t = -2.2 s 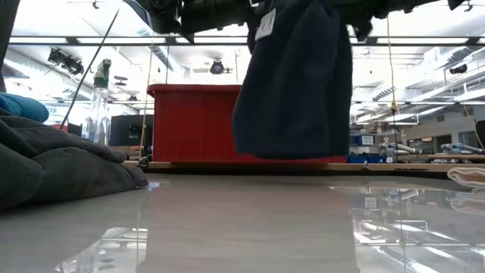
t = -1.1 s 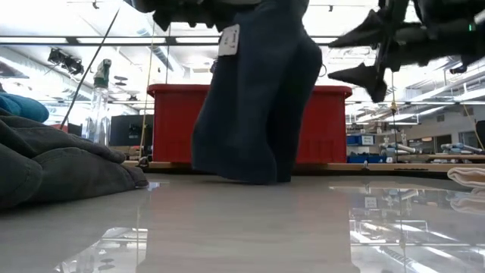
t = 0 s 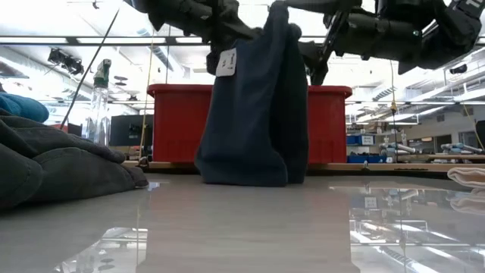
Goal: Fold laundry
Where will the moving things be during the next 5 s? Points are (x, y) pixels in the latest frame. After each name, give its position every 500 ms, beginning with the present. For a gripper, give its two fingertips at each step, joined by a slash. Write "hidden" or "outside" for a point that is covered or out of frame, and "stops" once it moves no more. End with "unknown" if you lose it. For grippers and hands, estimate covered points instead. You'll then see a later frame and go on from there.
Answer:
navy blue garment: (255, 103) (252, 108) (249, 114) (280, 118) (317, 128) (333, 141) (326, 154) (327, 164) (327, 166) (320, 167) (301, 168)
robot's left gripper: (259, 44)/(260, 39) (256, 50)/(258, 46) (254, 51)/(255, 47) (260, 28)/(263, 20) (256, 62)/(260, 53) (275, 89)/(281, 79) (271, 86)/(277, 77) (263, 80)/(269, 72) (225, 52)/(230, 44) (217, 60)/(227, 49) (187, 73)/(202, 59)
robot's right gripper: (284, 4)/(275, 41) (276, 33)/(279, 62) (268, 47)/(269, 50) (282, 28)/(283, 29) (305, 77)/(304, 79) (324, 98)/(324, 101) (326, 168)/(330, 171) (320, 126)/(329, 135) (330, 110)/(328, 116) (340, 176)/(338, 174) (307, 187)/(311, 188)

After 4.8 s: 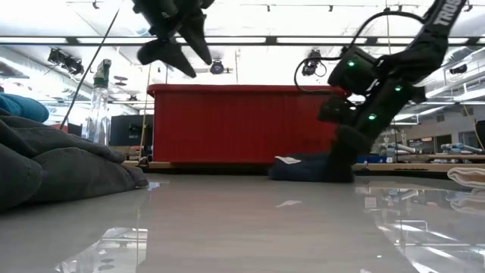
navy blue garment: (312, 168) (284, 169) (274, 170) (275, 169) (275, 168) (248, 147) (115, 52) (79, 56) (53, 65) (42, 81) (38, 87)
robot's left gripper: (196, 76)/(211, 63) (166, 80)/(177, 65) (187, 139)/(201, 117) (221, 172)/(246, 145) (244, 193)/(258, 184) (233, 164)/(234, 163) (140, 12)/(140, 11) outside outside outside outside
robot's right gripper: (322, 182)/(324, 180) (286, 168)/(289, 174) (262, 89)/(271, 114) (308, 80)/(322, 103) (362, 119)/(385, 137) (357, 107)/(381, 122) (327, 85)/(348, 105) (301, 94)/(322, 118) (287, 108)/(309, 135) (242, 16)/(255, 55) outside/(84, 18)

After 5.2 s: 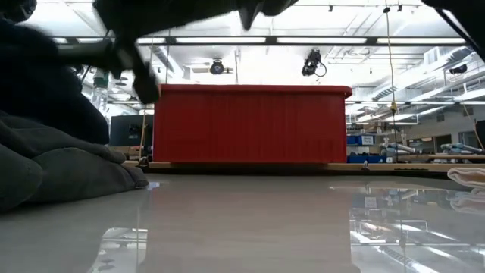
navy blue garment: (38, 87) (36, 90) (35, 93) (34, 93) (28, 86) (25, 81) (25, 80) (26, 79) (26, 79) (26, 80) (29, 83)
red plastic bin: (249, 124) (249, 124) (249, 124) (249, 124) (249, 124) (250, 126) (250, 130) stops
robot's left gripper: outside outside outside outside outside (49, 54)/(53, 30) (180, 49)/(191, 38) (201, 93)/(210, 84) (212, 123)/(221, 116) (200, 129)/(209, 125) (196, 153)/(204, 155)
robot's right gripper: outside/(37, 51) (13, 69)/(39, 98) (32, 66)/(58, 94) (62, 41)/(84, 68) (155, 27)/(175, 45) (239, 25)/(251, 33) (273, 51)/(281, 53) (300, 95)/(308, 97) (287, 105)/(295, 107) (282, 132)/(290, 133) (280, 129)/(289, 131)

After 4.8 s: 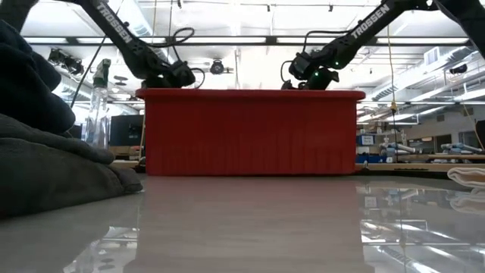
yellow shirt: hidden hidden hidden (244, 79) (250, 64) (249, 50) (225, 43) (159, 81) (114, 109) (125, 141) (148, 174)
robot's left gripper: (195, 150)/(205, 149) (198, 159)/(201, 159) (218, 98)/(218, 98) (240, 2)/(240, 2) outside outside outside outside outside outside outside
robot's right gripper: (280, 129)/(289, 131) (280, 128)/(290, 131) (281, 113)/(290, 116) (278, 28)/(282, 38) (279, 36)/(287, 46) (303, 3)/(309, 16) outside outside outside/(279, 20) (242, 171)/(261, 173) (332, 147)/(340, 142)

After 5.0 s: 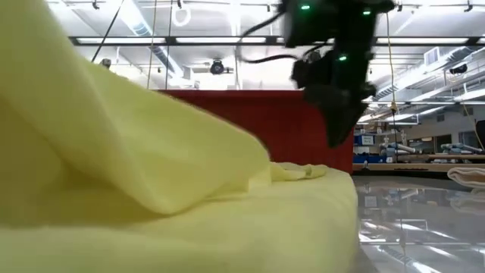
yellow shirt: (148, 174) (148, 174) (148, 174) (148, 174) (148, 174) (148, 174) (148, 174) (206, 163) (318, 146) (345, 146) (352, 148)
robot's left gripper: outside (246, 19)/(250, 1) (222, 110)/(228, 106) (223, 97)/(225, 88) (251, 123)/(252, 108) (246, 168)/(251, 152) (259, 184)/(263, 175) (289, 112)/(289, 111) (291, 67)/(291, 67) (302, 97)/(302, 97) (304, 112)/(304, 110)
robot's right gripper: (332, 147)/(340, 142) (329, 118)/(339, 122) (305, 101)/(314, 106) (305, 86)/(314, 98) (328, 117)/(351, 141) (334, 155)/(360, 177) (324, 176)/(336, 187) (331, 154)/(332, 155) (337, 63)/(337, 63) (365, 124)/(366, 124) (390, 127)/(391, 129)

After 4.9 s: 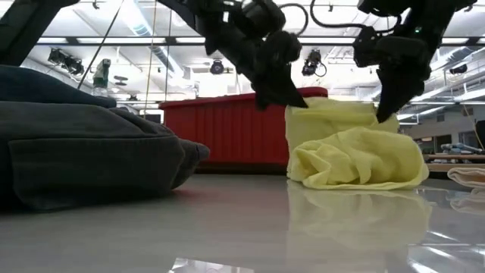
yellow shirt: (352, 148) (350, 149) (352, 156) (353, 149) (354, 150) (355, 150) (355, 152) (357, 153) (368, 152) stops
robot's left gripper: (305, 108)/(306, 108) (309, 89)/(311, 82) (320, 41)/(319, 36) (302, 88)/(303, 87) (280, 136)/(292, 123) (285, 151)/(296, 137) (272, 160)/(283, 147) (274, 159)/(283, 146) (276, 143)/(281, 135) (291, 124)/(297, 112) (289, 118)/(293, 101)
robot's right gripper: (381, 122)/(382, 123) (378, 104)/(383, 110) (338, 135)/(344, 141) (387, 122)/(386, 131) (362, 108)/(371, 117) (359, 149)/(385, 159) (340, 171)/(359, 182) (328, 142)/(329, 143) (345, 123)/(345, 124) (338, 100)/(338, 101) (343, 110)/(344, 111)

